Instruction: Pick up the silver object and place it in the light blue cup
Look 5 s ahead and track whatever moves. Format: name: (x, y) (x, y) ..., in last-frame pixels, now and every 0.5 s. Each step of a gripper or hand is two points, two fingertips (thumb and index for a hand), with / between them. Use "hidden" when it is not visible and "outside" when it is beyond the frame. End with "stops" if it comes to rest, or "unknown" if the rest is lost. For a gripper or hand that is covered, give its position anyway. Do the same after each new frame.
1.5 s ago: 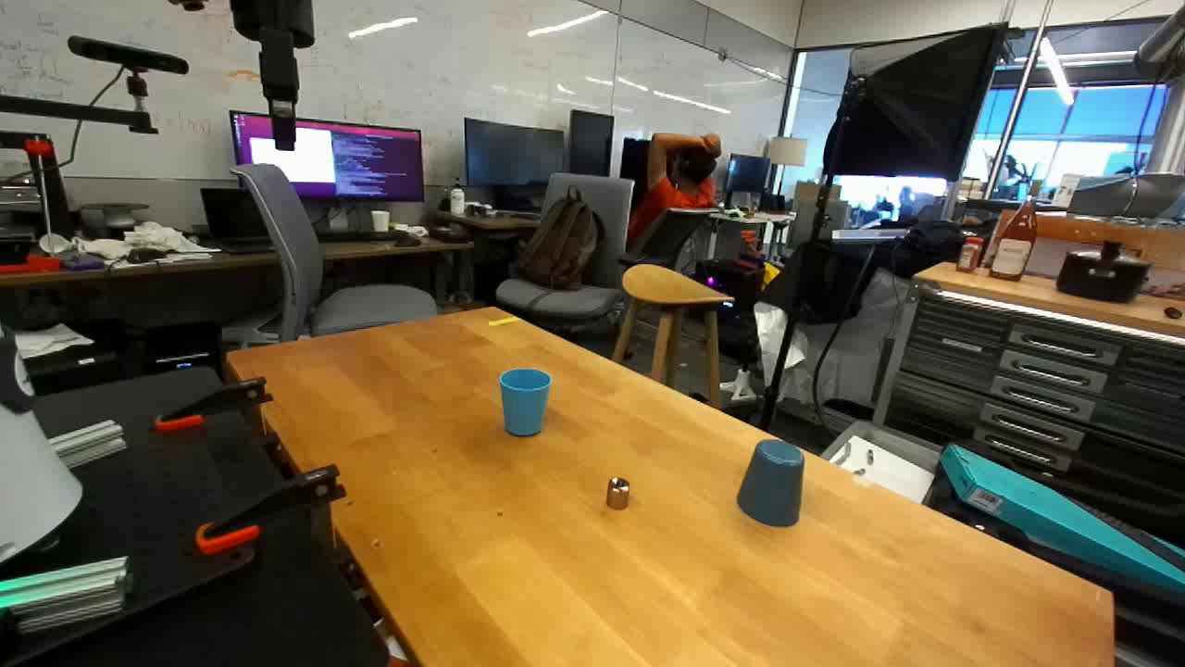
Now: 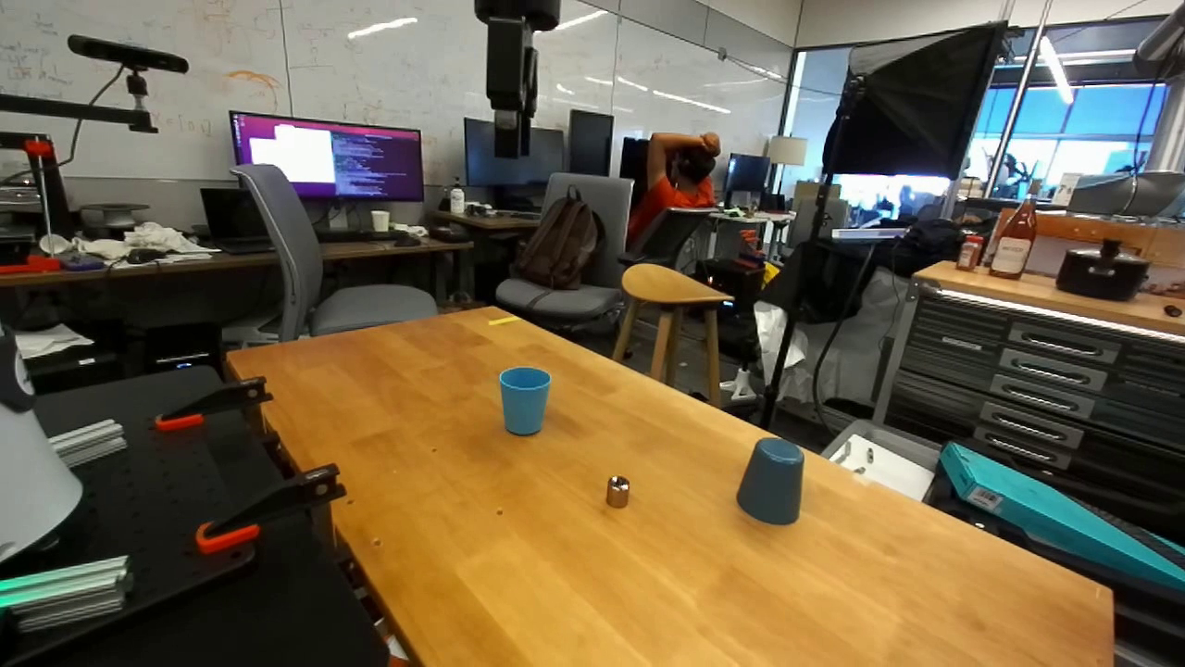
small silver metal cylinder: (617, 493) (617, 493) (617, 493) (617, 493) (617, 493) (617, 493) (619, 477) (607, 394) (562, 304) (546, 327) (544, 343)
human hand on the left: (711, 152)/(707, 156) (710, 151)/(707, 155) (710, 151)/(706, 154) (710, 146)/(708, 148) (714, 123)/(718, 120) (719, 102)/(729, 94) (724, 104)/(738, 95) (721, 105)/(729, 103) (715, 101)/(724, 99) (717, 104)/(727, 102) (710, 97)/(718, 95)
gripper: (509, 159)/(520, 158) (545, 234)/(567, 221) (599, 360)/(628, 333) (603, 445)/(633, 414) (598, 491)/(628, 458) (600, 511)/(625, 480) (613, 510)/(622, 498) (614, 404)/(621, 393) (545, 312)/(553, 302) (521, 339)/(528, 330) (542, 355)/(548, 346)

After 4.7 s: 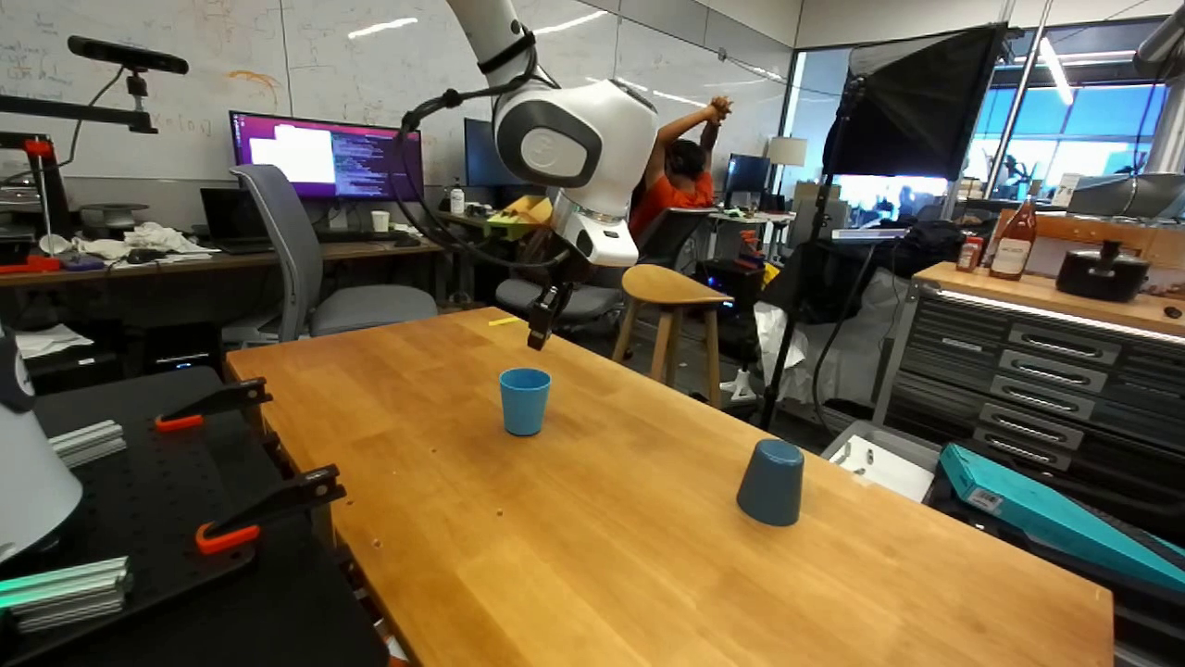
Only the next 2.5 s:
light blue cup: (524, 400) (524, 400) (524, 400) (533, 400) (547, 399) (562, 399)
human hand on the left: (718, 106)/(728, 104) (693, 82)/(695, 77) (670, 70)/(667, 65) (666, 70)/(663, 64) (671, 69)/(670, 64) (676, 69)/(677, 63)
gripper: (535, 348)/(541, 339) (535, 367)/(542, 358) (521, 391)/(529, 382) (529, 385)/(546, 366) (550, 306)/(564, 287) (559, 177)/(548, 183)

